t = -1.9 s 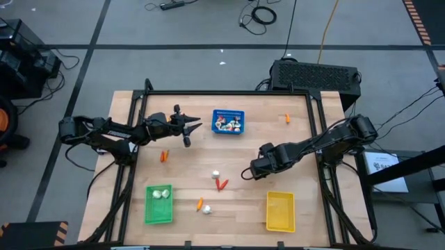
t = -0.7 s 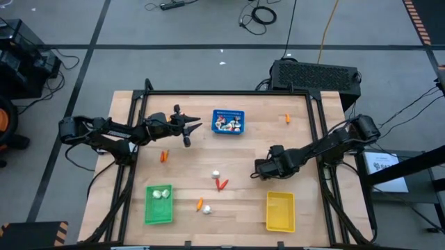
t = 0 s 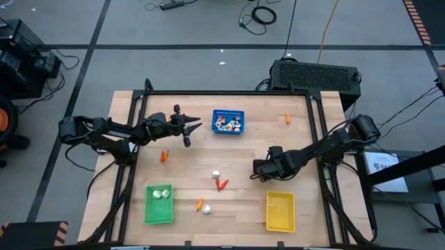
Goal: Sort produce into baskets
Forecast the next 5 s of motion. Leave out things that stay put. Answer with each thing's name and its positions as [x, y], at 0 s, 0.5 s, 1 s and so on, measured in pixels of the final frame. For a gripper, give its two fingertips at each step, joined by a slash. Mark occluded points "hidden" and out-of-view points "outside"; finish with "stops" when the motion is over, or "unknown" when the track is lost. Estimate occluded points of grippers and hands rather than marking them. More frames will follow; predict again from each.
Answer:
large white garlic bulb: hidden hidden hidden hidden hidden hidden hidden hidden [183, 181] [174, 189] [165, 197]
robot's right gripper: [265, 167]/[271, 167] [250, 173]/[254, 168] [257, 172]/[254, 165] [264, 168]/[261, 162] [268, 165]/[265, 160] [269, 166]/[266, 160] [263, 163]/[263, 162] [217, 170]/[217, 169] [178, 186]/[178, 186] [158, 198]/[158, 198] [156, 198]/[156, 197]

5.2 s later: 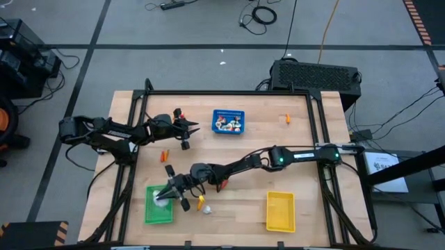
large white garlic bulb: [161, 200] [159, 208] [157, 212] stops
robot's left gripper: [199, 124]/[200, 129] [199, 124]/[200, 129] [198, 124]/[199, 128] [198, 124]/[199, 128] [199, 124]/[200, 129] [200, 131]/[201, 135] stops
robot's right gripper: [156, 198]/[156, 196] [158, 199]/[156, 194] [183, 193]/[180, 190] [213, 192]/[210, 188] [210, 207]/[208, 203] [206, 213]/[203, 209] [205, 218]/[199, 208] [206, 218]/[202, 207] [207, 217]/[204, 205] [207, 214]/[205, 207] [197, 207]/[194, 201]

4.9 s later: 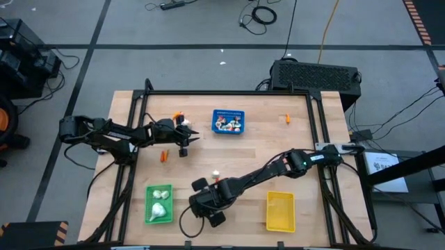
small white garlic bulb: [216, 174] hidden hidden hidden hidden hidden hidden hidden hidden hidden [163, 193]
robot's right gripper: [202, 208]/[199, 202] [174, 201]/[170, 196] [162, 205]/[158, 200] [163, 208]/[157, 201] [172, 199]/[166, 189] [207, 181]/[208, 170] [211, 178]/[213, 167] [213, 177]/[216, 167] [214, 178]/[216, 170] [197, 179]/[198, 173] [164, 194]/[162, 188]

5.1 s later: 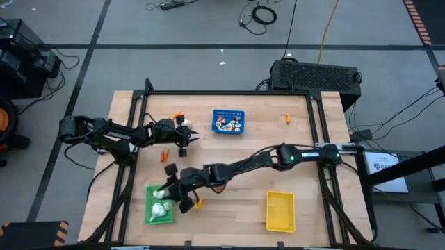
white garlic bulb with stem: [186, 125] [186, 125] [186, 125] [186, 125] [186, 125] hidden hidden hidden [171, 131] [168, 139] hidden
robot's left gripper: [199, 134]/[199, 138] [199, 134]/[199, 138] [199, 133]/[199, 138] [199, 133]/[199, 138] [198, 132]/[199, 136] [187, 130]/[188, 134] [190, 125]/[192, 129] [191, 117]/[192, 127] [189, 121]/[190, 130] [188, 121]/[190, 131] [161, 131]/[169, 137]
robot's right gripper: [160, 197]/[158, 191] [156, 199]/[153, 193] [157, 202]/[153, 190] [171, 187]/[168, 174] [219, 163]/[219, 151] [246, 143]/[245, 131] [254, 155]/[256, 144] [254, 160]/[255, 149] [252, 160]/[253, 149] [250, 160]/[251, 148] [247, 158]/[247, 146]

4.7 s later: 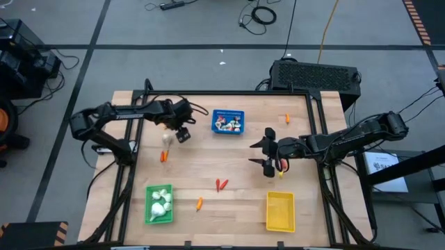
white garlic bulb with stem: [168, 140] hidden hidden hidden hidden hidden hidden hidden hidden [159, 198] [159, 198]
robot's left gripper: [180, 124]/[185, 132] [157, 134]/[165, 140] [156, 145]/[166, 150] [161, 144]/[171, 147] [162, 143]/[171, 145] [162, 144]/[169, 146] [166, 144]/[166, 144] [167, 170]/[167, 171] [156, 198]/[156, 198] [153, 196]/[153, 198] [160, 188]/[158, 194]
robot's right gripper: [249, 159]/[249, 148] [246, 158]/[247, 146] [245, 162]/[245, 150] [245, 162]/[245, 150] [244, 162]/[245, 150] [244, 162]/[245, 150] [243, 161]/[244, 150] [239, 159]/[240, 147] stops

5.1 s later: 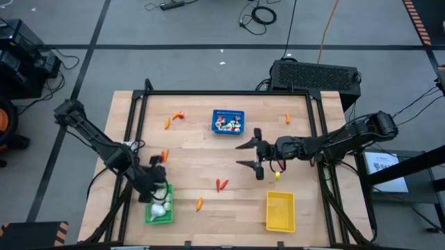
red chili pepper: [224, 185] [224, 185] [224, 185] hidden hidden hidden hidden hidden hidden hidden [282, 209]
robot's left gripper: [167, 182]/[166, 188] [183, 152]/[183, 157] [184, 134]/[185, 139] [184, 138]/[185, 144] stops
robot's right gripper: [235, 161]/[235, 149] [222, 184]/[220, 173] [223, 193]/[221, 182] [223, 192]/[221, 181] [222, 187]/[222, 184] [241, 186]/[241, 185] [271, 197]/[271, 196] [281, 207]/[282, 206] [280, 207]/[282, 201] [277, 181]/[281, 174] [287, 146]/[294, 144]

